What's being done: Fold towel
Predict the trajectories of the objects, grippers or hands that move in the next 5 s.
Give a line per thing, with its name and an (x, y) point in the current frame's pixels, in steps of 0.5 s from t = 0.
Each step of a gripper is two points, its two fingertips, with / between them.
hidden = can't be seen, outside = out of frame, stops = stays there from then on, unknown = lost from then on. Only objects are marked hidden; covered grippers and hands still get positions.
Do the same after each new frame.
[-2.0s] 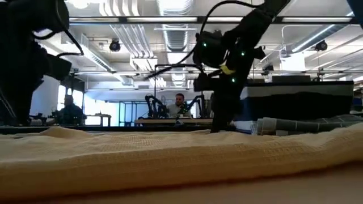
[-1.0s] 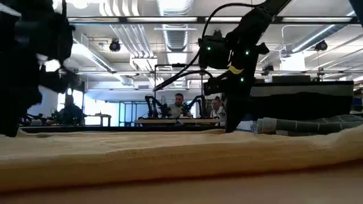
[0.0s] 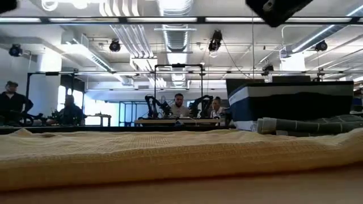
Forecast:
yellow waffle towel: (170, 157) (170, 157) (170, 157) (170, 157) (171, 152) (177, 123) (179, 103) (164, 118) (142, 126) (145, 132) (148, 138)
right gripper: (275, 27)/(271, 25) (361, 96)/(362, 93) (330, 120)/(337, 118) (321, 133)/(329, 128) (327, 144)/(335, 137) outside outside (274, 83)/(273, 79) (241, 117)/(244, 114) (238, 124)/(242, 122) (235, 130)/(239, 129)

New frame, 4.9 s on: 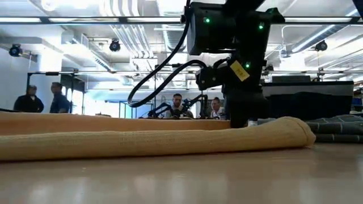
yellow waffle towel: (147, 138) (150, 141) (150, 141) (165, 145) (179, 150) (179, 150) (179, 150) (179, 149) (179, 149) (180, 155) (180, 157)
left gripper: outside outside outside outside (6, 76)/(12, 74) (7, 126)/(15, 124) (2, 129)/(8, 127) (11, 122)/(17, 120) (5, 129)/(12, 126) (0, 133)/(6, 130) outside
right gripper: (235, 130)/(239, 129) (235, 127)/(239, 126) (237, 132)/(229, 131) (253, 127)/(243, 125) (234, 73)/(229, 71) (261, 122)/(252, 120) (261, 123)/(254, 121) (253, 124)/(246, 122) (231, 129)/(226, 125) (281, 154)/(261, 150) (362, 156)/(349, 147)

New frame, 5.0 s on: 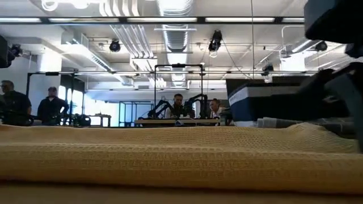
yellow waffle towel: (180, 157) (180, 159) (180, 159) (183, 157) (180, 154) (191, 144) (209, 133) (192, 121) (159, 116) (125, 112) (102, 117)
left gripper: outside outside (3, 119)/(14, 112) (27, 150)/(42, 145) (24, 150)/(40, 145) (8, 155)/(21, 151) (37, 156)/(49, 152) (46, 133)/(57, 129) outside outside outside
right gripper: (362, 156)/(349, 147) outside (357, 146)/(345, 139) (295, 139)/(278, 131) (285, 135)/(279, 130) (310, 100)/(306, 93) (278, 63)/(276, 59) (188, 48)/(189, 45) (117, 43)/(120, 42) (53, 40)/(57, 41) (17, 47)/(21, 49)

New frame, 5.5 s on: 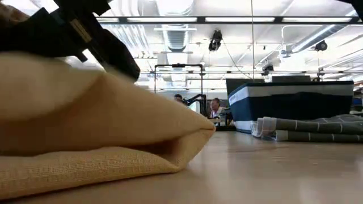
yellow waffle towel: (88, 127) (90, 132) (92, 136) (94, 140) (94, 143) (94, 146) (93, 149) (91, 154) (88, 152) (96, 153) (97, 153)
right gripper: (0, 62)/(3, 63) outside outside outside outside outside outside (83, 155)/(91, 155) (95, 92)/(93, 88) (148, 91)/(150, 85) (171, 88)/(172, 85)

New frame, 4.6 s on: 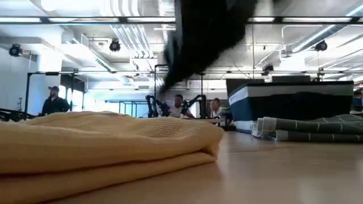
yellow waffle towel: (98, 153) (97, 153) (92, 153) (90, 154) (94, 156) (92, 155) (168, 128) (244, 101) (297, 92) (318, 111) (318, 111)
right gripper: (161, 94)/(164, 88) (159, 95)/(168, 96) (118, 119)/(151, 129) (106, 122)/(144, 131) (103, 116)/(142, 133) (115, 125)/(128, 133) (183, 97)/(194, 101) (252, 69)/(260, 69) (311, 66)/(317, 63) (357, 99)/(361, 97) (360, 99)/(362, 95)

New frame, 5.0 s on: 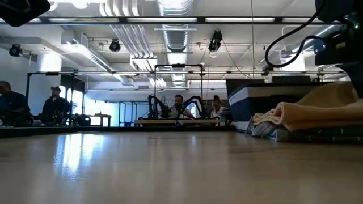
dark gray waffle towel: hidden hidden hidden (199, 122) (181, 115) (164, 108) (164, 108) (157, 107) (139, 106) (131, 105) (140, 107)
left gripper: outside outside outside outside outside outside (41, 86)/(59, 85) (49, 86)/(69, 74) (66, 37)/(79, 32) (77, 8)/(86, 6) (79, 7)/(87, 5)
right gripper: (360, 99)/(362, 95) (342, 66)/(331, 55) outside (193, 62)/(201, 60) (173, 42)/(194, 39) (194, 35)/(210, 34) (248, 65)/(242, 62) (237, 80)/(241, 71) outside outside outside

